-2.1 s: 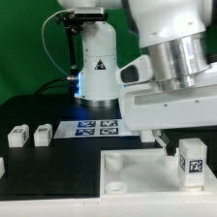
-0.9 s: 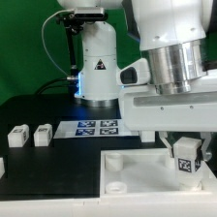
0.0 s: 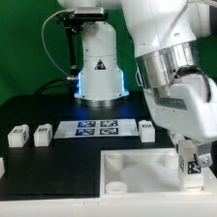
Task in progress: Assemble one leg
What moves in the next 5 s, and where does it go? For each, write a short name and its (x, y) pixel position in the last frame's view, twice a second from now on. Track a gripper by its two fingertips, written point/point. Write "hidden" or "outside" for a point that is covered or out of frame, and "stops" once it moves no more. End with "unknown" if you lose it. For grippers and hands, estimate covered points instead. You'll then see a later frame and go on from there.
gripper: (186, 155)/(201, 163) (177, 157)/outside (169, 163)/(212, 156) (180, 161)/(200, 159) (184, 158)/(196, 161) (187, 156)/(197, 164) (177, 156)/(214, 160) (173, 159)/outside (183, 158)/(203, 158) (190, 156)/(200, 160) (197, 154)/(202, 162)

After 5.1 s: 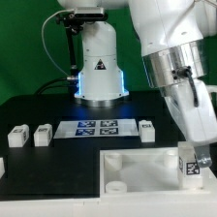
white tagged table leg: (191, 166) (191, 166) (191, 166) (190, 166) (190, 165) (190, 165) (190, 165) (190, 165) (189, 165) (183, 166) (175, 166)
white square tabletop: (153, 172) (153, 172) (153, 172) (153, 172) (154, 172) (153, 172) (153, 172) (153, 172) (152, 171) (148, 171) (142, 171)
gripper: (195, 153)/(204, 163) (182, 153)/outside (170, 158)/(214, 156) (179, 160)/(205, 159) (186, 158)/(200, 162) (193, 157)/(198, 164) (179, 151)/(207, 163) (169, 155)/(211, 159) (165, 160)/(208, 155) (174, 158)/(195, 158) (165, 157)/(184, 160)

